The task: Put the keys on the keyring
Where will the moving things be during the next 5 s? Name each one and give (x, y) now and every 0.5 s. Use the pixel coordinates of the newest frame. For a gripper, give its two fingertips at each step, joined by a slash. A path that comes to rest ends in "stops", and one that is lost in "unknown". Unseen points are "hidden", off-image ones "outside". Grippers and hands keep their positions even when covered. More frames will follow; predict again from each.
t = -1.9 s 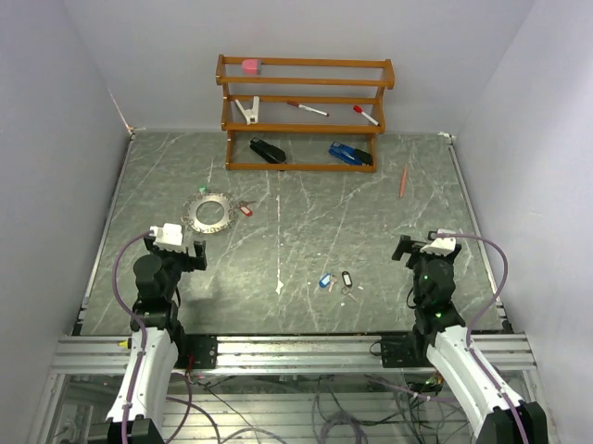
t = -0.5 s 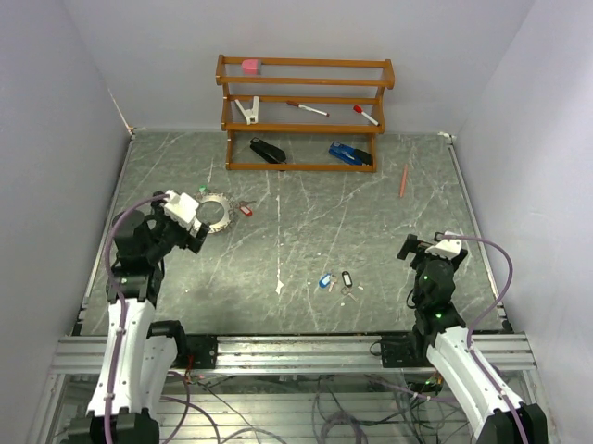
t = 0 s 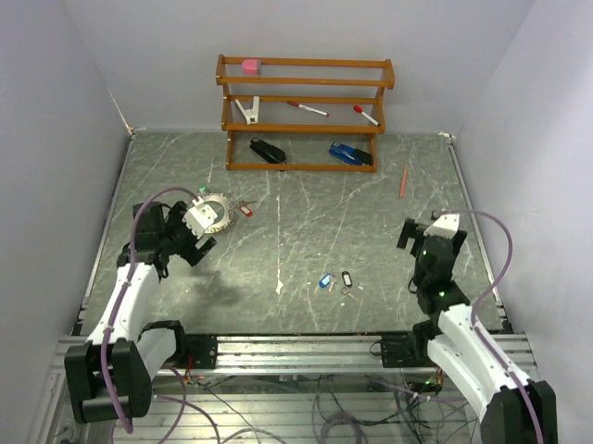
metal keyring disc with red and green tags: (209, 213) (209, 213) (209, 213) (209, 213) (209, 213) (209, 213) (209, 211) (207, 201) (226, 218) (247, 231) (262, 237)
robot's left gripper: (189, 223)/(208, 246) (195, 219)/(209, 241) (203, 212)/(214, 234) (208, 214)/(214, 233) (211, 218)/(214, 237) (219, 223)/(220, 232) (213, 229)/(213, 232) (211, 211)/(211, 211) (237, 211)/(237, 211) (249, 213)/(249, 213) (260, 215)/(260, 215)
robot's right gripper: (410, 226)/(444, 234) (372, 187)/(403, 186) (365, 194)/(395, 188) (366, 196)/(394, 189) (367, 196)/(394, 190) (368, 196)/(390, 191) (366, 195)/(389, 190) (360, 193)/(388, 183) (313, 206)/(325, 186) (284, 221)/(288, 211) (262, 224)/(267, 214)

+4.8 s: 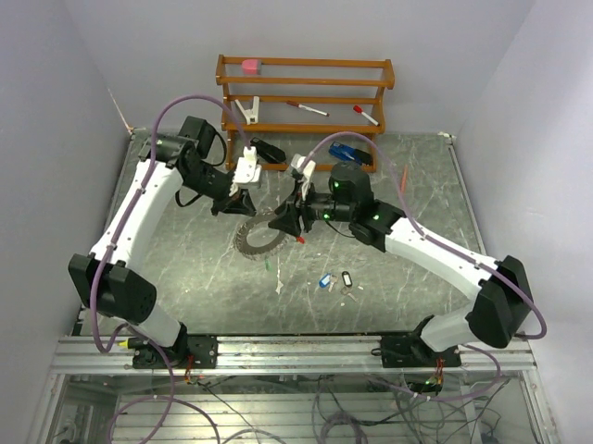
metal keyring disc with red and green tags: (260, 235) (264, 238) (266, 241) (263, 240) (257, 239) (256, 239) (260, 235) (265, 229) (263, 214) (264, 207) (275, 211)
robot's left gripper: (257, 214)/(257, 214) (262, 218)/(262, 218) (261, 219)/(261, 219) (259, 219)/(259, 219) (258, 221)/(258, 221) (259, 221)/(259, 221) (260, 209)/(259, 221) (261, 206)/(267, 231) (266, 204)/(275, 233) (263, 195)/(276, 223) (262, 197)/(271, 227)
robot's right gripper: (268, 224)/(273, 213) (258, 221)/(261, 214) (258, 220)/(258, 217) (258, 224)/(261, 217) (258, 223)/(260, 219) (258, 221)/(258, 220) (265, 225)/(265, 225) (271, 212)/(272, 211) (271, 196)/(271, 195) (262, 200)/(262, 200) (267, 207)/(267, 207)

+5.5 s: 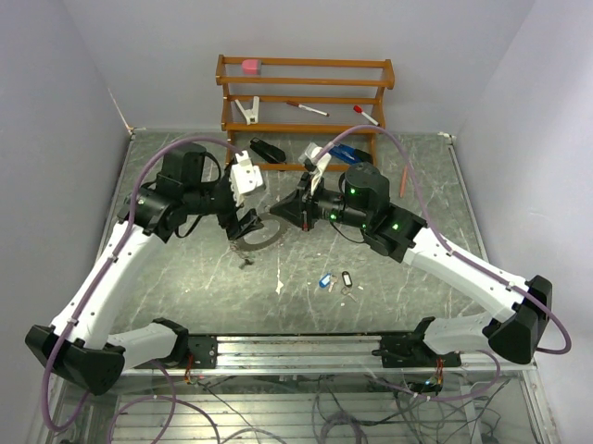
robot's left gripper: (254, 192)/(264, 225) (263, 198)/(268, 231) (266, 203)/(271, 233) (269, 209)/(271, 220) stops
robot's right gripper: (270, 209)/(270, 208) (271, 210)/(271, 209) (269, 208)/(270, 207) (268, 206)/(269, 205) (274, 210)/(274, 210) (281, 219)/(283, 214) (275, 224)/(278, 218) (273, 218)/(275, 212) (270, 219)/(271, 215) (268, 218)/(268, 217) (266, 213)/(267, 212)

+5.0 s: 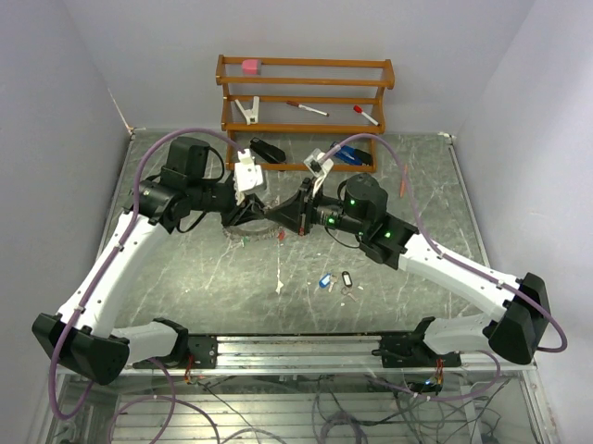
metal keyring disc with red and green tags: (252, 223) (260, 222) (260, 219) (262, 223) (262, 227) (262, 232) (263, 234) (265, 235) (263, 240) (266, 239) (269, 238)
robot's left gripper: (265, 209)/(267, 217) (270, 206)/(271, 214) (272, 205)/(273, 213) (272, 210)/(272, 219) (268, 219)/(267, 228) (268, 220)/(267, 229) (272, 220)/(271, 228) (274, 219)/(273, 227) (273, 218)/(272, 226) (272, 206)/(272, 219) (273, 202)/(274, 219)
robot's right gripper: (266, 214)/(266, 213) (274, 206)/(274, 206) (275, 211)/(278, 208) (289, 202)/(293, 197) (289, 196)/(292, 193) (281, 217)/(282, 213) (277, 233)/(278, 223) (274, 223)/(274, 220) stops

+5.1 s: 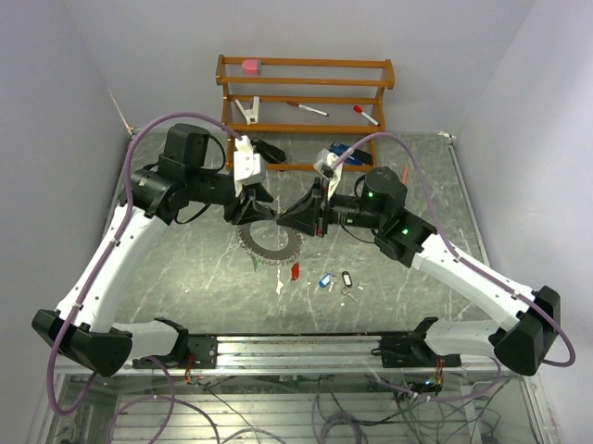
metal keyring disc with red and green tags: (270, 238) (272, 239) (275, 241) (272, 242) (271, 247) (272, 248) (272, 250) (271, 249) (270, 247) (268, 244) (264, 238)
robot's left gripper: (274, 201)/(275, 217) (278, 213)/(278, 219) (277, 219)/(276, 221) (274, 218)/(274, 220) (276, 226)/(276, 228) (277, 228)/(276, 230) (277, 228)/(277, 230) (276, 229)/(276, 230) (276, 225)/(276, 227) (275, 222)/(275, 223) (272, 216)/(272, 218)
robot's right gripper: (277, 220)/(278, 217) (277, 218)/(278, 216) (277, 219)/(278, 216) (290, 221)/(292, 211) (281, 221)/(283, 213) (277, 223)/(278, 217) (273, 221)/(274, 218) (272, 220)/(272, 219) (274, 217)/(275, 216) (276, 215)/(277, 214) (279, 226)/(284, 213)

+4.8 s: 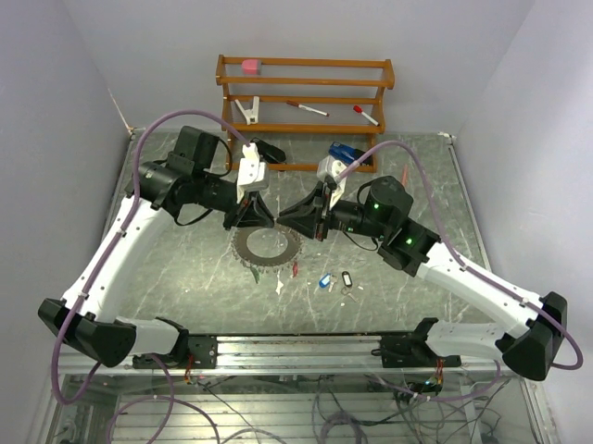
metal keyring disc with red and green tags: (267, 243) (257, 234) (250, 231) (249, 223) (252, 220) (258, 220) (263, 220) stops
robot's left gripper: (274, 222)/(274, 223) (263, 212)/(263, 213) (259, 225)/(259, 227) (250, 215)/(250, 216) (250, 209)/(250, 210) (257, 206)/(258, 207) (258, 205)/(258, 206) (260, 209)/(260, 210) stops
robot's right gripper: (277, 218)/(278, 214) (288, 220)/(296, 206) (291, 226)/(299, 213) (292, 229)/(301, 217) (310, 221)/(320, 213) (312, 219)/(322, 210) (316, 218)/(326, 211) (339, 241)/(349, 241) (332, 260)/(340, 259) (330, 270)/(337, 268) (327, 270)/(332, 268)

